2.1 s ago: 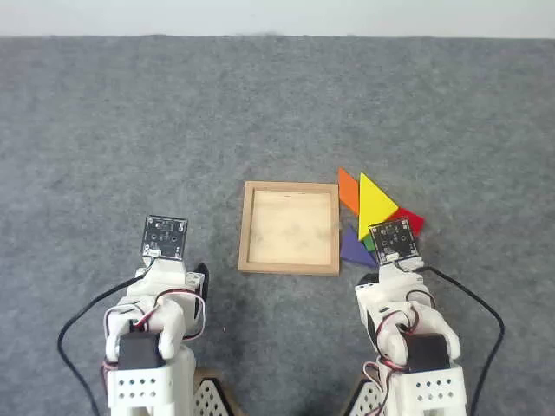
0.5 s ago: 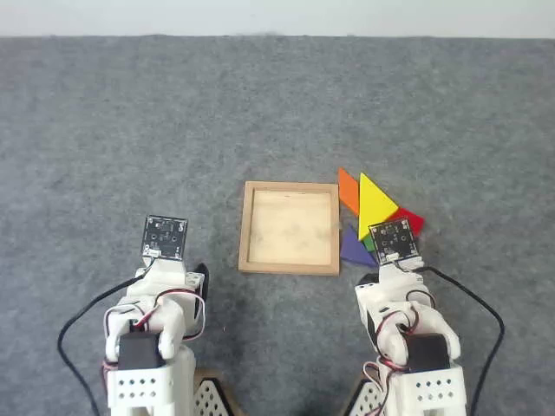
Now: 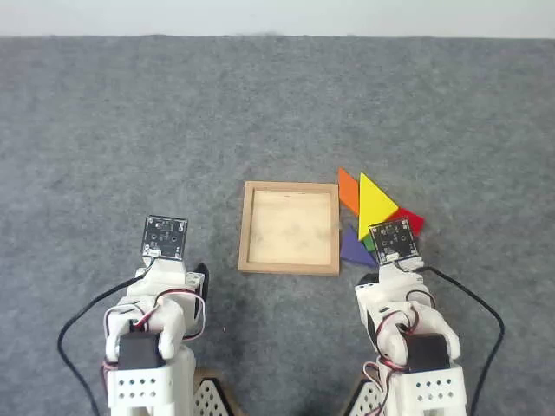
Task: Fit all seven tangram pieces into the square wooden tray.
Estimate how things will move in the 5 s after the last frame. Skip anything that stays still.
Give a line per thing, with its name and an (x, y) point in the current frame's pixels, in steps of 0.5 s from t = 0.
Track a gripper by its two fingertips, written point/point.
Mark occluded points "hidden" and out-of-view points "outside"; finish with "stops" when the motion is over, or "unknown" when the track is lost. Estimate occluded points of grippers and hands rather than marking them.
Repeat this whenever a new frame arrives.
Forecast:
large yellow triangle: (374, 206) (374, 206) (374, 206) (374, 206) (374, 206) (374, 206) (374, 206) (374, 206) (376, 204) (380, 200) (383, 198)
right gripper: (383, 281)/(393, 279) (383, 281)/(393, 279) (383, 281)/(393, 279) (386, 279)/(396, 277) (393, 275)/(403, 273) (405, 242)/(415, 239) (395, 202)/(405, 199) (379, 190)/(391, 187) (372, 186)/(385, 183) stops

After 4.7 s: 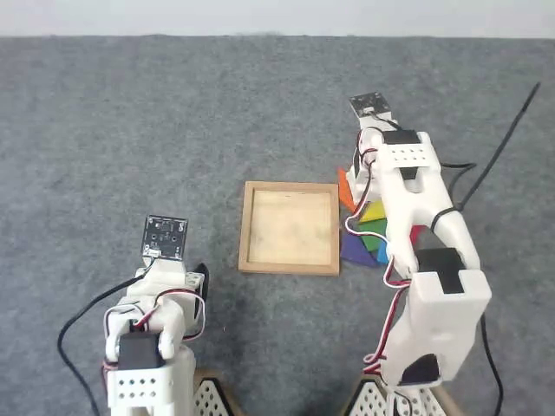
large yellow triangle: (382, 198) (383, 198) (388, 196) (394, 195) (398, 196) (400, 195) (400, 192) (400, 193) (401, 193) (402, 197) (403, 206)
right gripper: (372, 187)/(386, 184) (376, 190)/(390, 188) (383, 190)/(397, 190) (390, 189)/(404, 190) (390, 190)/(404, 190) (391, 188)/(404, 186) (391, 184)/(405, 181) (389, 185)/(403, 182) (389, 187)/(403, 182) (393, 188)/(407, 184) (396, 195)/(410, 192)

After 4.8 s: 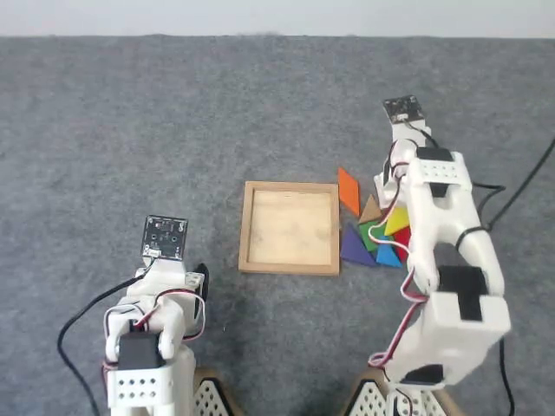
large yellow triangle: (402, 205) (404, 206) (405, 206) (403, 197) (400, 191) (400, 188) (396, 180) (393, 178) (391, 178) (386, 174) (364, 162)
right gripper: (396, 192)/(410, 189) (396, 199)/(411, 196) (395, 206)/(411, 203) (393, 199)/(410, 196) (391, 193)/(408, 189) (391, 189)/(406, 184) (393, 184)/(403, 180) (391, 182)/(399, 179) (387, 181)/(395, 178) (380, 177)/(389, 174) (360, 165)/(368, 161)

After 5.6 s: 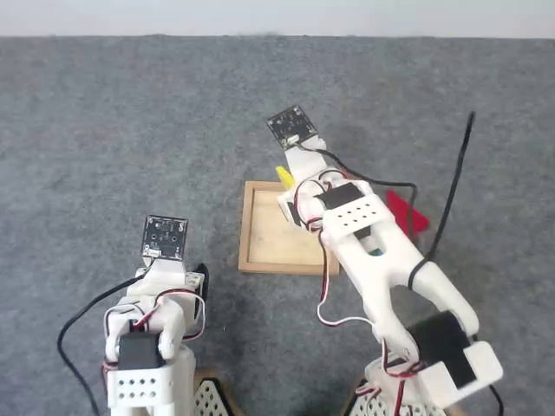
large yellow triangle: (304, 195) (294, 199) (292, 204) (279, 218) (273, 224) (267, 224) stops
right gripper: (301, 198)/(309, 193) (292, 203)/(300, 198) (288, 206)/(300, 198) (272, 220)/(283, 211) (290, 217)/(299, 211) (288, 224)/(296, 218) (289, 225)/(297, 219) (329, 212)/(337, 208) (389, 196)/(400, 193) (396, 207)/(408, 205) (402, 207)/(414, 204)

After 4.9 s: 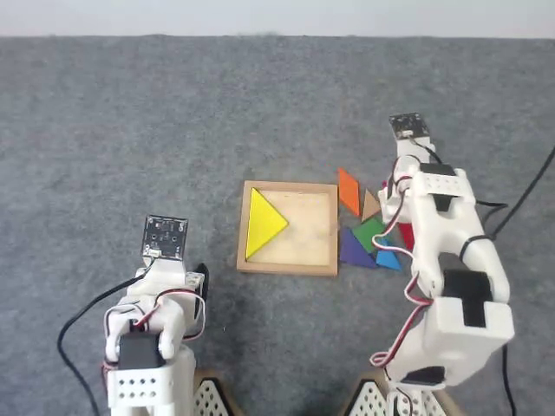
large red triangle: (406, 214) (408, 214) (403, 212) (401, 210) (401, 209) (401, 209) (399, 211) (397, 214) (397, 210) (395, 206) (395, 200)
right gripper: (402, 205)/(414, 203) (402, 211)/(415, 208) (401, 210)/(414, 206) (402, 201)/(417, 196) (398, 199)/(415, 193) (397, 200)/(414, 194) (394, 205)/(410, 197) (390, 213)/(405, 203) (390, 216)/(405, 206) (390, 212)/(404, 202) (390, 206)/(402, 195)

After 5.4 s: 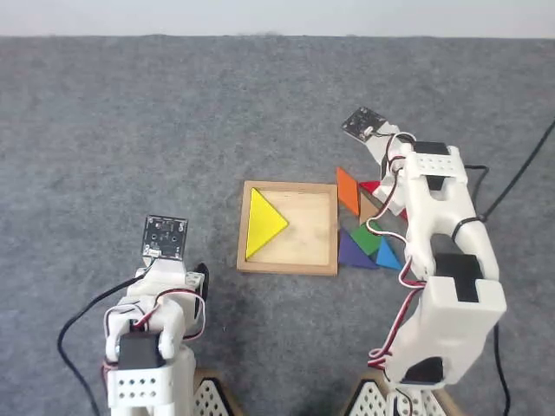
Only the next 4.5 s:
large red triangle: (395, 196) (392, 186) (391, 187) (394, 187) (357, 176) (301, 196) (299, 189) (299, 188) (292, 198) hidden
right gripper: (390, 202)/(401, 190) (388, 193)/(397, 181) (388, 192)/(394, 184) (392, 191)/(397, 183) (356, 180)/(359, 172) (300, 200)/(302, 192) (298, 193)/(301, 184) (297, 193)/(300, 184) (289, 205)/(290, 195) (285, 210)/(286, 196)

